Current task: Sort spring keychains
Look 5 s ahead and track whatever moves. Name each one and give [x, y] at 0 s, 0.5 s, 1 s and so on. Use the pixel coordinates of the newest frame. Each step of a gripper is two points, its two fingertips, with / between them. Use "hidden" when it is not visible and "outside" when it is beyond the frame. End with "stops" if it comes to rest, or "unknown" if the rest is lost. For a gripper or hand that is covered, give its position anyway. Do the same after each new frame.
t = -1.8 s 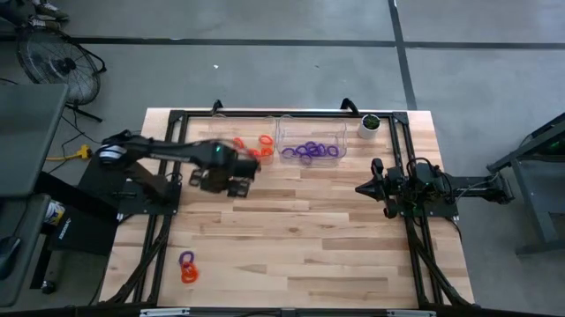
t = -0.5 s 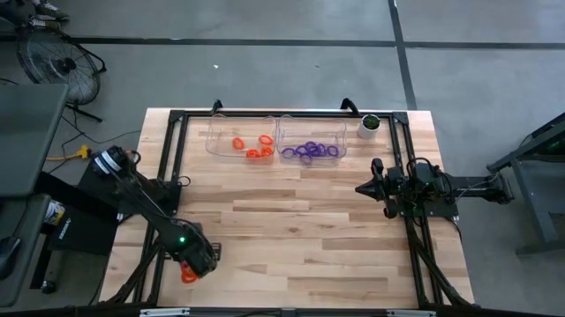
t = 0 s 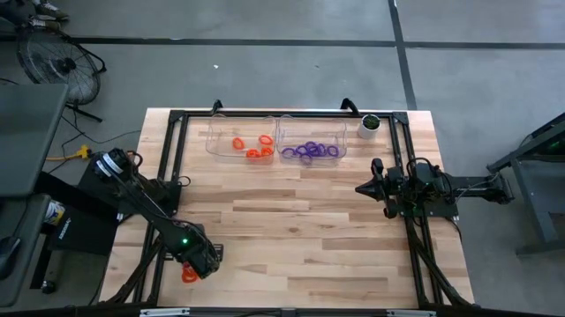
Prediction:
robot's left gripper: [192, 259]/[203, 259] [199, 258]/[199, 258] [199, 256]/[199, 256] [209, 239]/[209, 239] [217, 230]/[217, 230] [234, 222]/[234, 222] [262, 195]/[262, 195] [286, 145]/[286, 145] [297, 132]/[297, 132] [302, 140]/[302, 141] [299, 137]/[304, 147]

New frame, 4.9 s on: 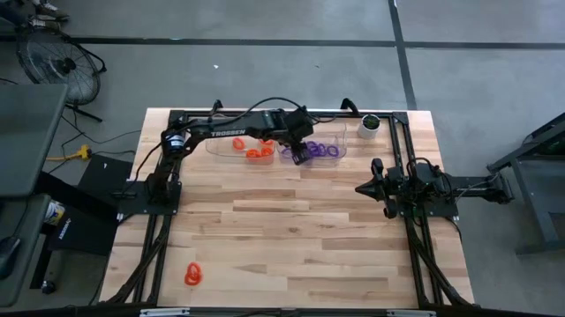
robot's left gripper: [301, 138]/[304, 146] [278, 138]/[283, 147] [261, 143]/[264, 146] [253, 156]/[253, 157] [236, 191]/[236, 191] [216, 234]/[216, 234] [205, 262]/[205, 262] [198, 274]/[198, 274] [190, 265]/[195, 272] [187, 266]/[192, 277] [190, 267]/[194, 279]

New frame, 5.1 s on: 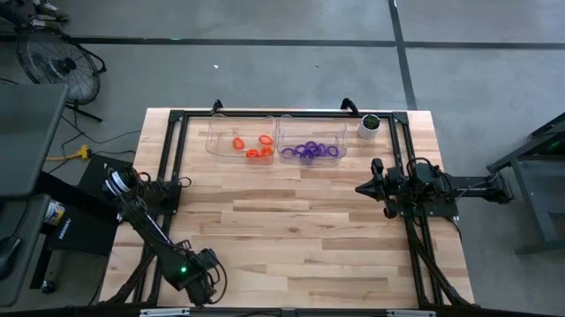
robot's left gripper: [190, 267]/[194, 279] [188, 271]/[190, 277] [188, 274]/[189, 275] [184, 274]/[184, 274] [186, 279]/[186, 279] [211, 261]/[211, 261] [242, 213]/[242, 213] [252, 155]/[252, 155] [244, 132]/[244, 132] [243, 139]/[245, 140] [241, 140]/[249, 142]

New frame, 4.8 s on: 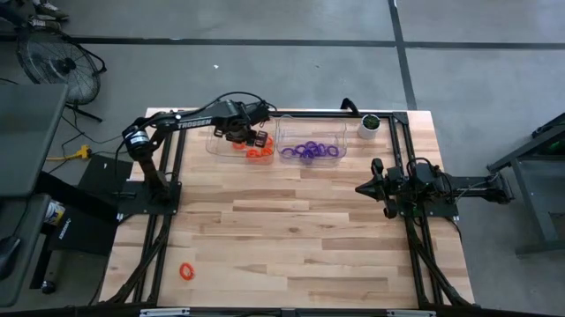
robot's left gripper: [240, 138]/[248, 141] [243, 143]/[248, 146] [230, 181]/[230, 181] [211, 234]/[211, 234] [198, 261]/[198, 261] [195, 264]/[195, 264] [191, 262]/[192, 266] [185, 254]/[181, 267] [193, 257]/[188, 270] [195, 258]/[191, 266] [195, 263]/[195, 264]

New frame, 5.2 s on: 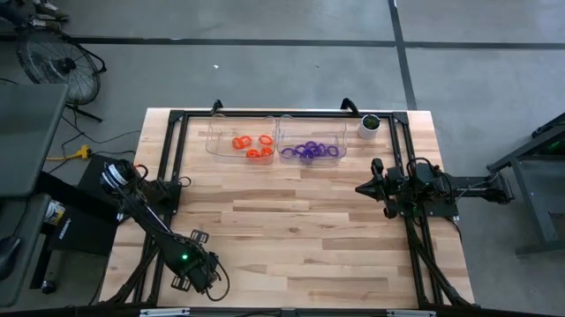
robot's left gripper: [196, 263]/[196, 263] [225, 253]/[225, 253] [258, 214]/[258, 214] [263, 146]/[263, 146] [253, 135]/[253, 135] [251, 142]/[255, 143] [251, 143]/[257, 145] [256, 140]/[256, 140] [268, 179]/[268, 179] [246, 186]/[246, 186] [236, 185]/[236, 185]

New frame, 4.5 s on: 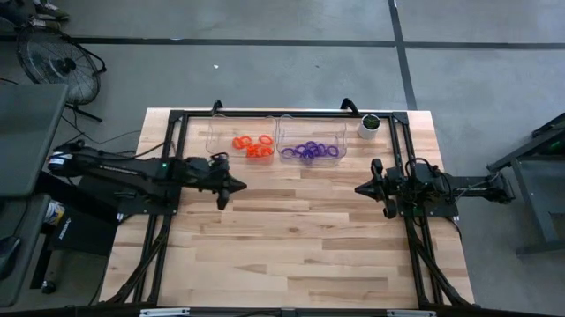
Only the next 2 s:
robot's left gripper: [247, 186]/[247, 186] [236, 185]/[236, 185] [229, 186]/[229, 186] stops

